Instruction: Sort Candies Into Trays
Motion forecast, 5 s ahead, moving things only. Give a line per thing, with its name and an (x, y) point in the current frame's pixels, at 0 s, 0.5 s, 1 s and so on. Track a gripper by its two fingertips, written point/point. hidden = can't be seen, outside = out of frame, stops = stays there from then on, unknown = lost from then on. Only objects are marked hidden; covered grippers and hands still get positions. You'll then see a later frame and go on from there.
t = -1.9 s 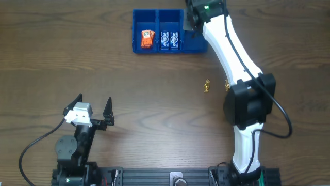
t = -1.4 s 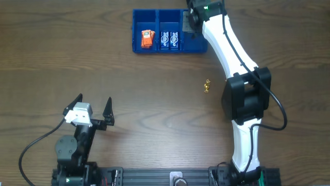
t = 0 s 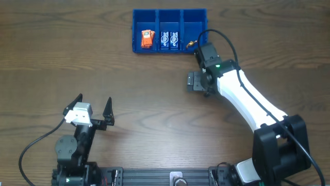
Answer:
gold wrapped candy: hidden hidden (207, 86) (207, 86) (207, 86) hidden hidden hidden hidden hidden (197, 31)
robot's right gripper: (192, 81)/(215, 83) (197, 81)/(216, 84) (200, 81)/(214, 84) (203, 81)/(214, 83) (205, 83)/(211, 84) (207, 84)/(209, 85) outside (192, 23)/(195, 23) (182, 23)/(205, 23) (210, 23)/(241, 25) (214, 80)/(239, 80)

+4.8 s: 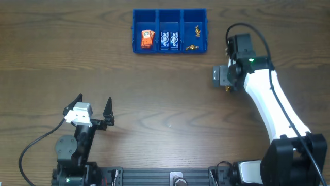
robot's right gripper: (218, 74)/(245, 75) (217, 83)/(240, 84) (221, 83)/(241, 85) (222, 82)/(240, 83) (220, 82)/(236, 83) (223, 81)/(234, 82) (227, 82)/(230, 82) (213, 76)/(216, 76) (190, 4)/(194, 4) (193, 16)/(196, 16) (193, 19)/(197, 19)

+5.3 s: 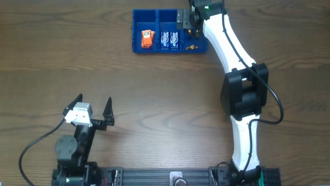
robot's right gripper: (183, 17)/(206, 18) (189, 20)/(215, 19) (231, 34)/(269, 33) (240, 91)/(273, 91) (231, 89)/(262, 86) (227, 90)/(258, 87) (225, 94)/(253, 92) stops

